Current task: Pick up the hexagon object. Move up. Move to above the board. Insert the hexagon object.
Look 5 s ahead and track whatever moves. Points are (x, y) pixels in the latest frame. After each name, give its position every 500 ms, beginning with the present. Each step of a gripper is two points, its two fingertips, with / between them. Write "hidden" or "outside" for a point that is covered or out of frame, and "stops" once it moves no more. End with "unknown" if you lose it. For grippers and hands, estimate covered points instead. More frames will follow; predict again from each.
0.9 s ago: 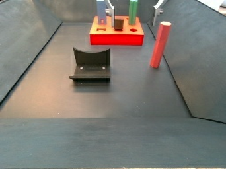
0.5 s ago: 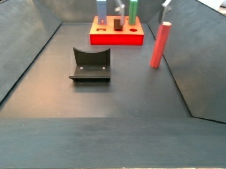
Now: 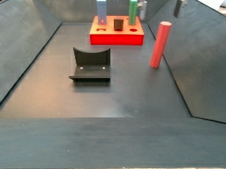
red hexagonal peg: (161, 45) (161, 45) (161, 45) (163, 44) (162, 44) (163, 41) (165, 30) (167, 19) (168, 10) (166, 3) (143, 0)
gripper: (146, 18)/(174, 16) (154, 22)/(178, 19) (154, 33)/(177, 29) (160, 35)/(170, 33) (160, 35)/(170, 33) (159, 34)/(169, 32) (164, 20)/(174, 18) outside outside outside outside

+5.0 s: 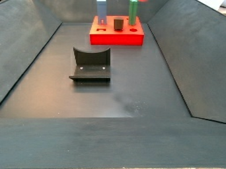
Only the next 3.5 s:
red hexagonal peg: (143, 0) hidden hidden (130, 3) (133, 9) (137, 13) stops
gripper: outside outside outside outside outside outside outside (132, 1)/(141, 1)

